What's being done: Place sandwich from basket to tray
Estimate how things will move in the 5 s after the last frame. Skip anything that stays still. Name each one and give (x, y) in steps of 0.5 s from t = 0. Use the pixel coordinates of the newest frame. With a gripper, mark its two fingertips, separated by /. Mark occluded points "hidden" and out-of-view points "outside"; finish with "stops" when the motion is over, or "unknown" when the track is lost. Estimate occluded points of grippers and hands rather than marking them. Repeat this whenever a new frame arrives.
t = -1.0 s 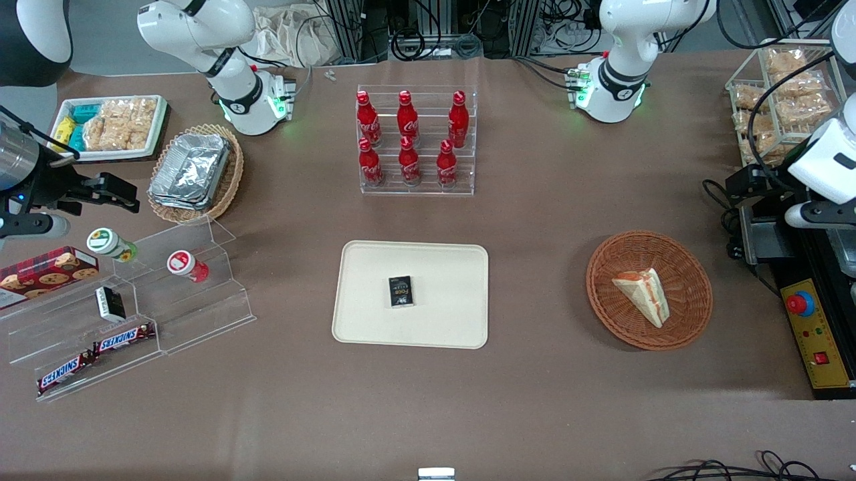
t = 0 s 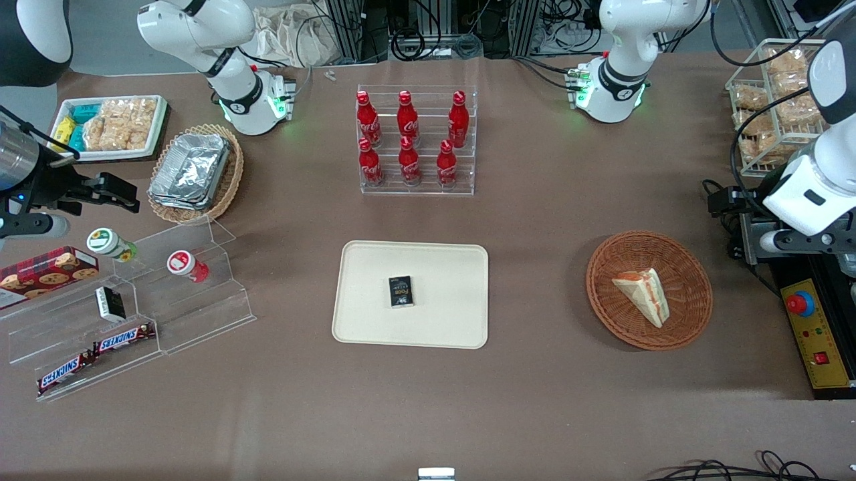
wrapped triangular sandwich: (645, 294) (645, 294) (645, 294) (645, 294) (645, 294) (645, 294) (654, 290) (668, 284) (638, 273) (582, 264) (522, 269)
gripper: (714, 220)/(768, 219) (700, 236)/(750, 236) (652, 268)/(692, 263) (637, 290)/(672, 276) (635, 297)/(665, 280) (639, 298)/(664, 282) (652, 296)/(662, 289) (665, 286)/(671, 283) (662, 276)/(668, 273) (583, 256)/(590, 255) (510, 259)/(516, 259)

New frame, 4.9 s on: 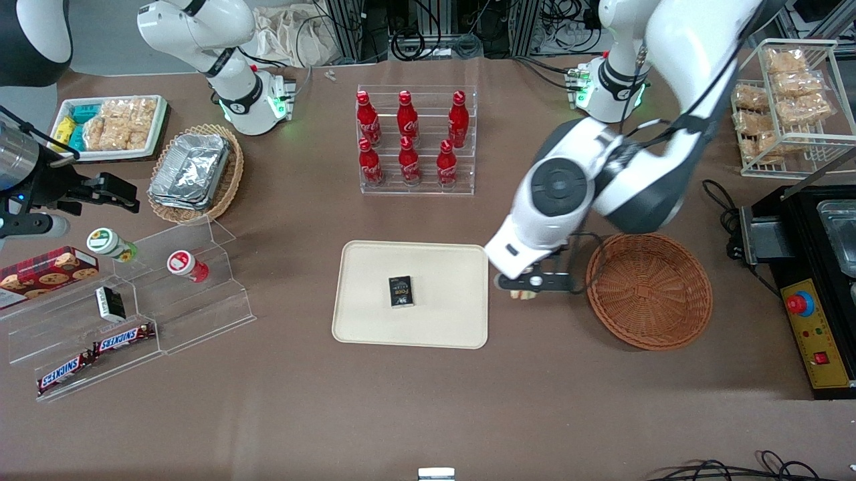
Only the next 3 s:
wrapped triangular sandwich: (522, 269) hidden hidden hidden (468, 290) stops
gripper: (521, 257)/(527, 257) (486, 268)/(492, 268) (468, 284)/(474, 284) (463, 288)/(481, 289) (486, 282)/(526, 281) (558, 257)/(606, 258) (632, 236)/(688, 239)

